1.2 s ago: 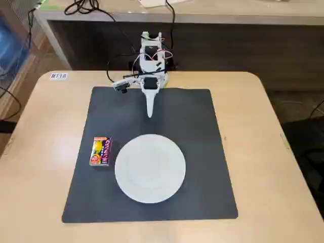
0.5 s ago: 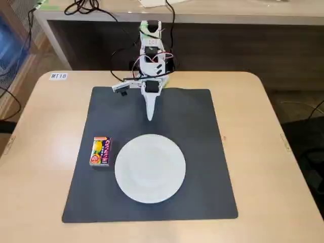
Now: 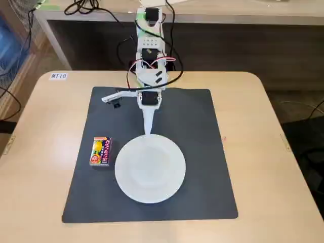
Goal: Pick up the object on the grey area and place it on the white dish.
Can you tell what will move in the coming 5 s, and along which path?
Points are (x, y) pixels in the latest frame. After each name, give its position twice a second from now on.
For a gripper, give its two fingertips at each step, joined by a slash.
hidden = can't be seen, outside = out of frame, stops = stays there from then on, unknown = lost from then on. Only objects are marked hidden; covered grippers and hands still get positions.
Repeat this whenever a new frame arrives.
white robot gripper: (147, 136)/(148, 134) (126, 150)/(128, 148) (111, 150)/(115, 149) (101, 151)/(109, 150) (90, 156)/(104, 154) (84, 153)/(110, 151) (85, 153)/(111, 150) (86, 152)/(112, 150) (90, 153)/(112, 151) (92, 153)/(111, 151) (93, 152)/(110, 150)

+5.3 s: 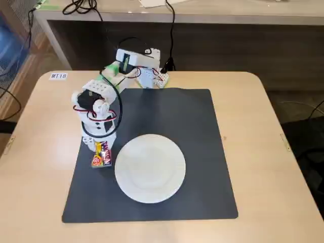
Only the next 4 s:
colorful candy box: (101, 153) (113, 165) (156, 171) (150, 173) stops
white robot gripper: (94, 151)/(109, 149) (108, 164)/(120, 156) (153, 174)/(154, 165) (149, 179)/(150, 169) (153, 167)/(153, 158) (152, 93)/(152, 90) (151, 116)/(151, 114) stops

